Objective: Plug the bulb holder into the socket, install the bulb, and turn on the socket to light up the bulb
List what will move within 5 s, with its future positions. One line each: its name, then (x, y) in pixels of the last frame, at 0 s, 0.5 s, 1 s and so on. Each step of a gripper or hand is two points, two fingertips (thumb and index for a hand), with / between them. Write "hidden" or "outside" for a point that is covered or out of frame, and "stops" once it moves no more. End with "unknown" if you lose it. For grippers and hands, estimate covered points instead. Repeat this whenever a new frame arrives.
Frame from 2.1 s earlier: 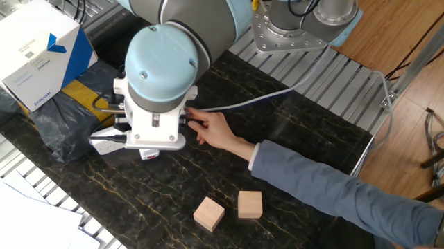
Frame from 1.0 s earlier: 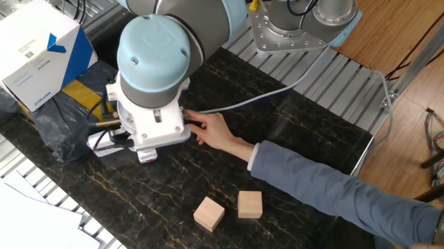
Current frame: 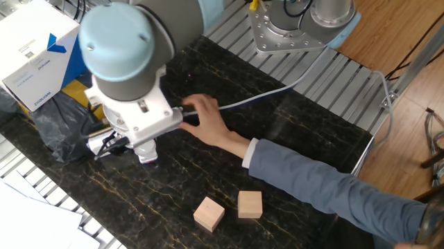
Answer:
hand on the right: (180, 124)/(182, 102) (177, 120)/(174, 104) stops
gripper: (156, 136)/(133, 148) (160, 136)/(138, 151) (158, 136)/(137, 151) (154, 133)/(137, 146) (151, 137)/(141, 144) (151, 138)/(142, 142) (150, 140)/(141, 143) (148, 142)/(139, 144) (151, 143)/(133, 145) (155, 141)/(127, 146) (153, 137)/(127, 147)

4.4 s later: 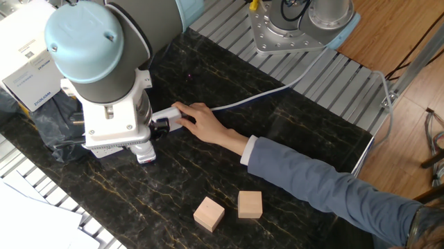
gripper: (154, 141)/(128, 145) (153, 138)/(126, 147) (154, 134)/(130, 147) (151, 133)/(131, 149) (149, 137)/(135, 149) (149, 138)/(137, 147) (150, 138)/(137, 146) (151, 139)/(137, 145) (149, 140)/(134, 144) (147, 143)/(133, 145) (150, 145)/(133, 146)

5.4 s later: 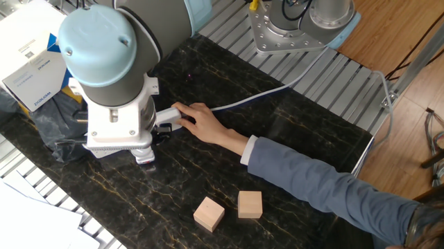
gripper: (150, 145)/(132, 146) (151, 147)/(132, 147) (156, 145)/(130, 146) (154, 140)/(124, 145) (155, 137)/(130, 150) (153, 138)/(131, 155) (152, 136)/(133, 151) (149, 138)/(135, 149) (149, 139)/(136, 148) (151, 140)/(137, 147) (152, 143)/(137, 148)

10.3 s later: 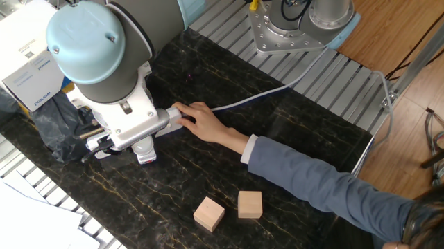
white bulb holder: (144, 149) (144, 149) (144, 150) (144, 150) (144, 150) (145, 151) (146, 152) (146, 153) (148, 154) stops
gripper: (153, 136)/(140, 144) (153, 136)/(139, 142) (155, 140)/(142, 144) (154, 142)/(140, 145) (153, 142)/(140, 143) (155, 146)/(142, 146) stops

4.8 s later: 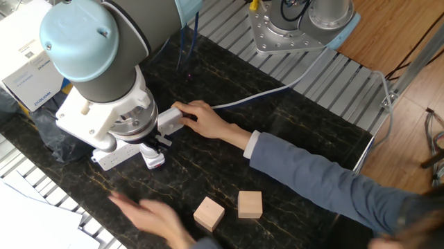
hand on the left: (141, 202)/(112, 193) (127, 178)/(90, 168) (129, 177)/(96, 164) stops
gripper: (158, 148)/(147, 143) (157, 148)/(147, 142) (158, 147)/(149, 141) (156, 145)/(148, 139) (160, 146)/(147, 137) (162, 145)/(146, 134) (163, 145)/(144, 133) (164, 146)/(144, 132) (163, 146)/(142, 132) (151, 143)/(145, 140) (160, 159)/(159, 159)

